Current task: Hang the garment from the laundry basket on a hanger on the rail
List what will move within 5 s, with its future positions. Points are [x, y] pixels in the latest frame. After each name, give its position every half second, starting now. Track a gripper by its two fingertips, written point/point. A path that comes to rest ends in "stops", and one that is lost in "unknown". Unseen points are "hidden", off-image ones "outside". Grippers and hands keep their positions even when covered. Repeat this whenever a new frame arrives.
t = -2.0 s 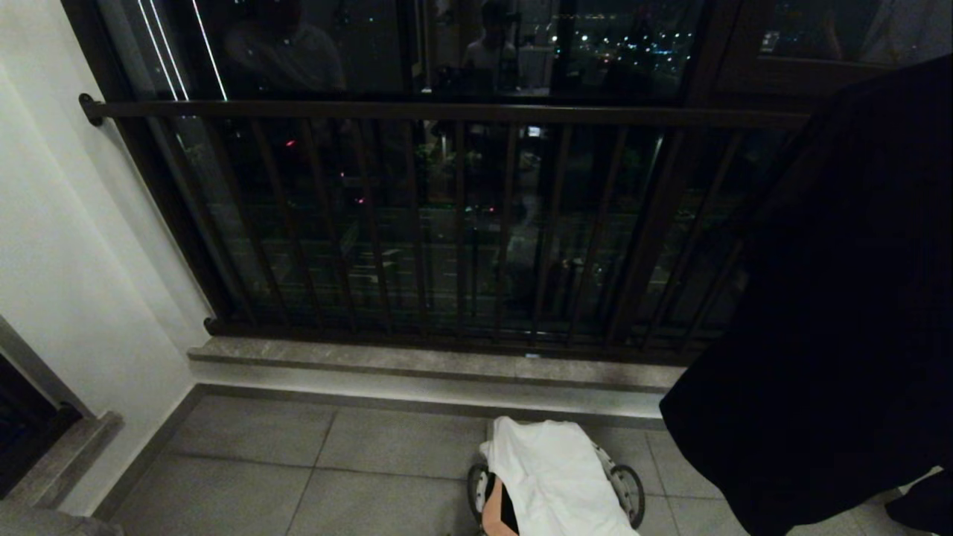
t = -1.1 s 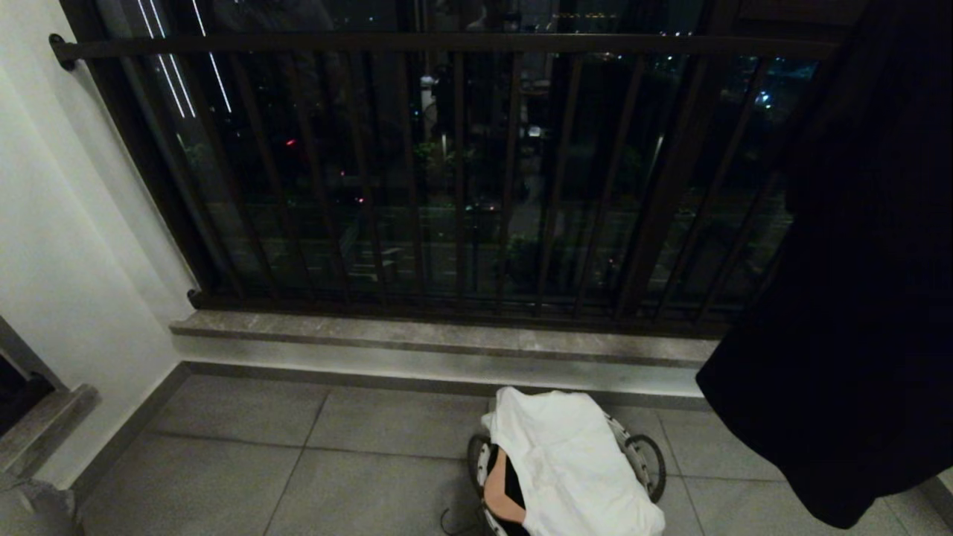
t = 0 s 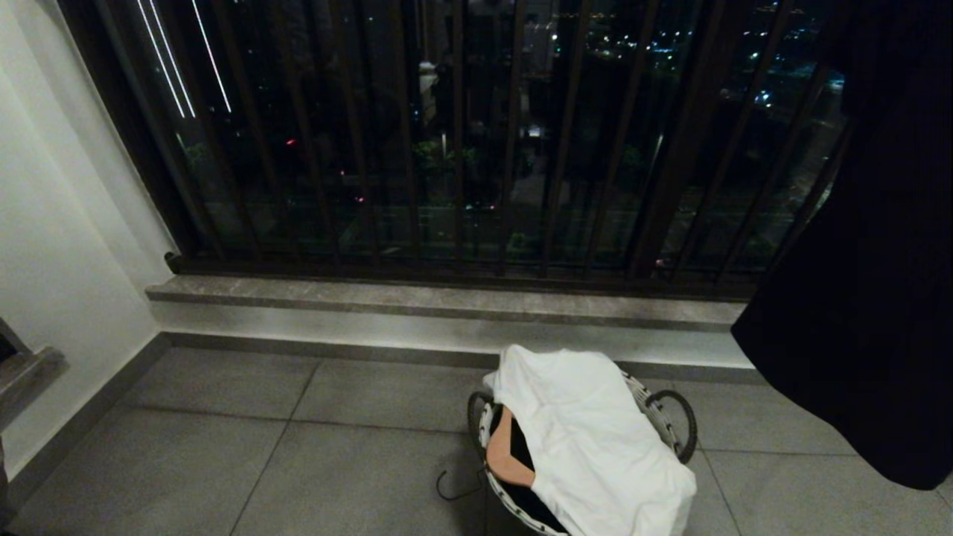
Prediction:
white printed T-shirt: [593, 441] [595, 436] [599, 428] [605, 416] [614, 404] [622, 391] [630, 383] [636, 377] stops
wooden hanger: [509, 457] [510, 450] [512, 442] [515, 430] [518, 422] [522, 415] [524, 410] stops
woven laundry basket: [581, 453] [583, 447] [588, 439] [596, 427] [606, 417] [615, 407] [622, 400] stops
robot's right gripper: outside outside outside outside outside outside outside [866, 402]/[867, 401] [602, 420]/[618, 400] [547, 431]/[584, 380] [528, 441]/[568, 380]

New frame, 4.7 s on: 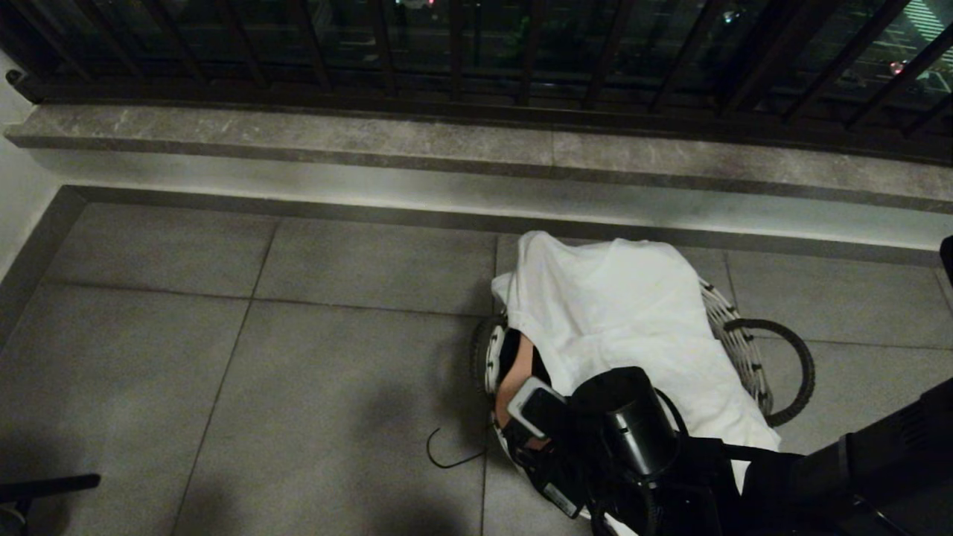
white printed T-shirt: [636, 377] [636, 376] [637, 375] [644, 369] [663, 358] [670, 363] [715, 338] [759, 313] [780, 299] [782, 306] [785, 316]
wooden hanger: [527, 406] [529, 406] [535, 402] [551, 391] [578, 364] [605, 328] hidden hidden hidden hidden hidden
woven laundry basket: [628, 396] [628, 396] [631, 395] [639, 391] [647, 386] [633, 398] [633, 398] [633, 398] [633, 398] [627, 401] [619, 407]
robot's right gripper: [542, 442]/[579, 386] [524, 433]/[565, 372] [542, 422]/[578, 368] [557, 410]/[575, 383] [572, 385]/[593, 356] [587, 343]/[614, 314] [680, 214]/[722, 195] [867, 83]/[894, 80] outside stops

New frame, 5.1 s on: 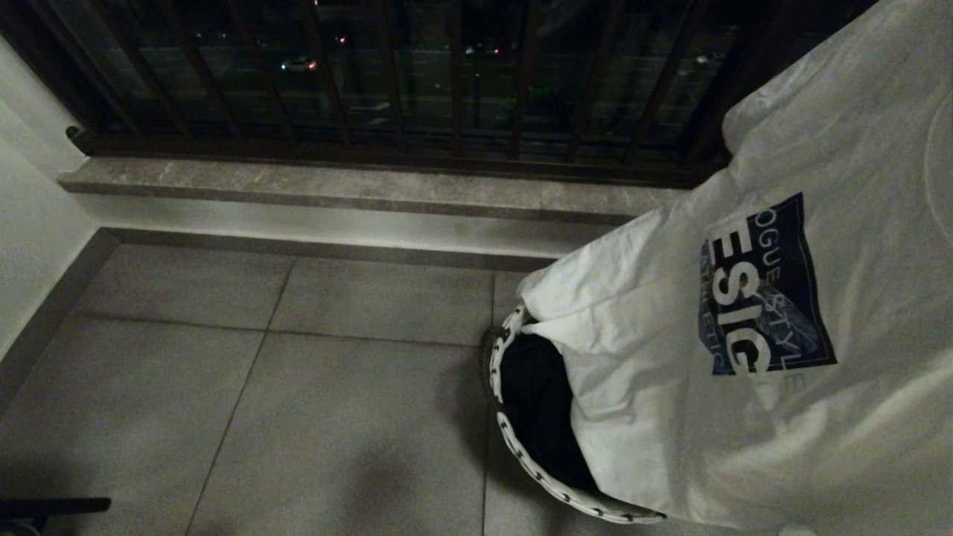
white printed T-shirt: [786, 317] [799, 331] [812, 344] [827, 352] [829, 357] [829, 355] [827, 345] [823, 329] [807, 314] [787, 307] [774, 305]
wooden hanger: hidden hidden hidden hidden hidden hidden hidden hidden hidden [916, 45] [871, 47]
woven laundry basket: [618, 408] [608, 414] [599, 422] [590, 433] [588, 438] [587, 441] [579, 454] [572, 469] [565, 482] [561, 494] [559, 497]

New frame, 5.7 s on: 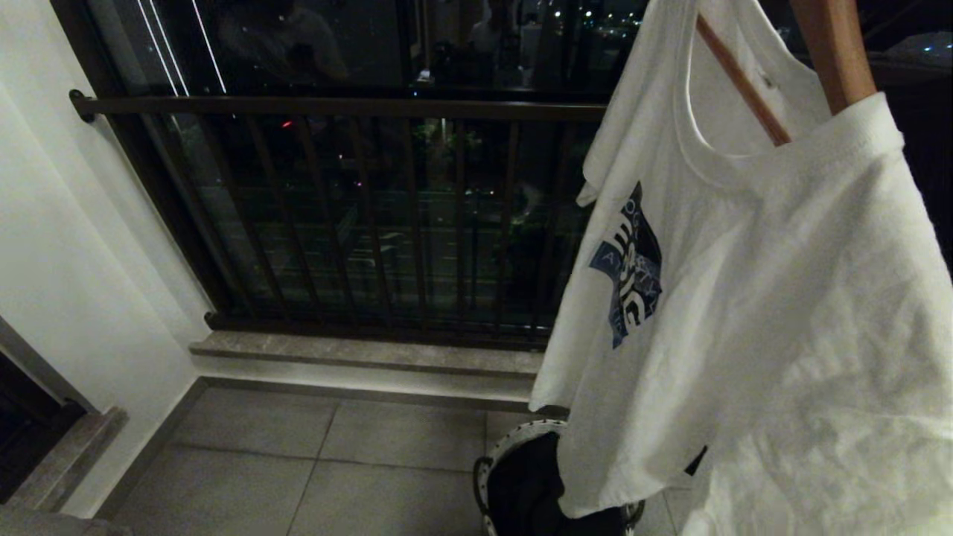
white printed T-shirt: [759, 305] [729, 297] [719, 283] [702, 273] [684, 253] [673, 245] [660, 234] [661, 237] [689, 238] [696, 239] [692, 250]
wooden hanger: [797, 52] [748, 51] [753, 39] [726, 41] [722, 32] [708, 33] [700, 36] [700, 41] [745, 29] [755, 26] [753, 27]

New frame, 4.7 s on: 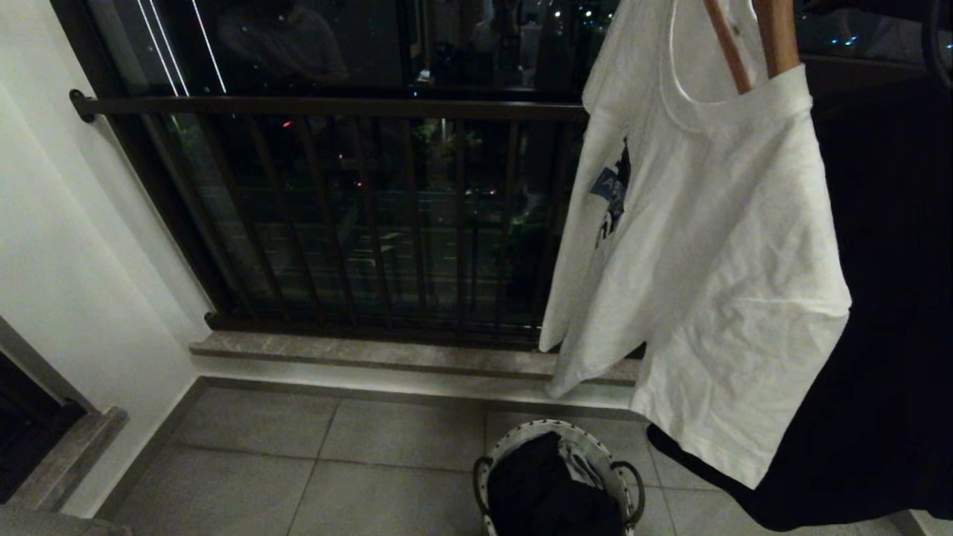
white printed T-shirt: [697, 240] [695, 250] [699, 252] [693, 264] [668, 259] [651, 249] [644, 252] [647, 271] [655, 295] [622, 286] [606, 274]
wooden hanger: [756, 25] [755, 26] [757, 29] [741, 52] [710, 62] [694, 56] [686, 51] [686, 64] [689, 88] [657, 82] [639, 77]
robot's right gripper: outside outside outside outside outside outside outside outside/[668, 16] outside/[680, 18] outside outside/[629, 27]

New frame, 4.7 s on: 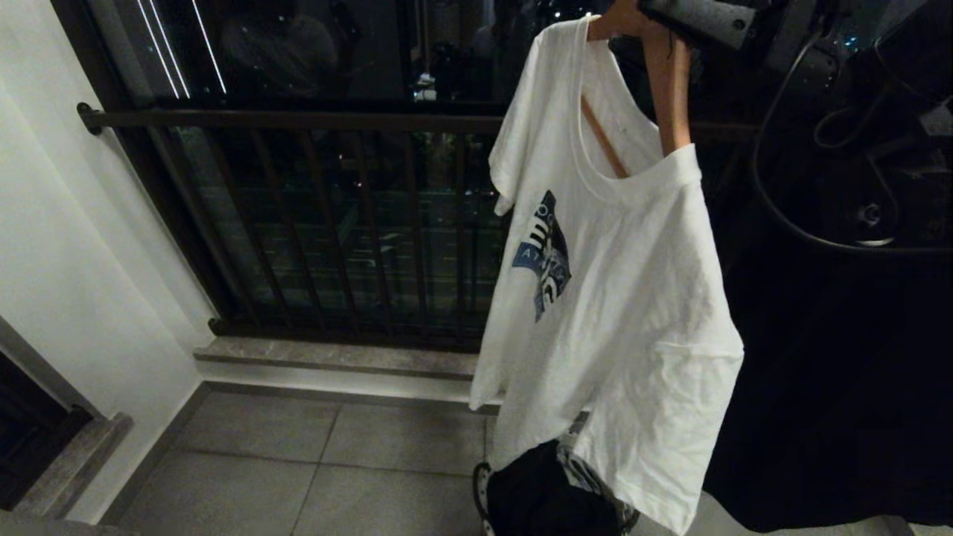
white printed T-shirt: [610, 283] [603, 270] [592, 261] [582, 263] [586, 272] [593, 300] [609, 342] [624, 356] [623, 348] [636, 345] [651, 345]
wooden hanger: [646, 80] [635, 75] [622, 71] [609, 76] [606, 86] [612, 95] [618, 107] [608, 113] [603, 112] [606, 114] [612, 117]
robot's right gripper: outside/[642, 20] outside/[623, 23] outside/[617, 10] outside/[604, 23] [618, 17]/[601, 41] [631, 6]/[603, 45] [653, 37]/[617, 76] [717, 19]/[658, 67] [749, 109]/[727, 117] outside outside

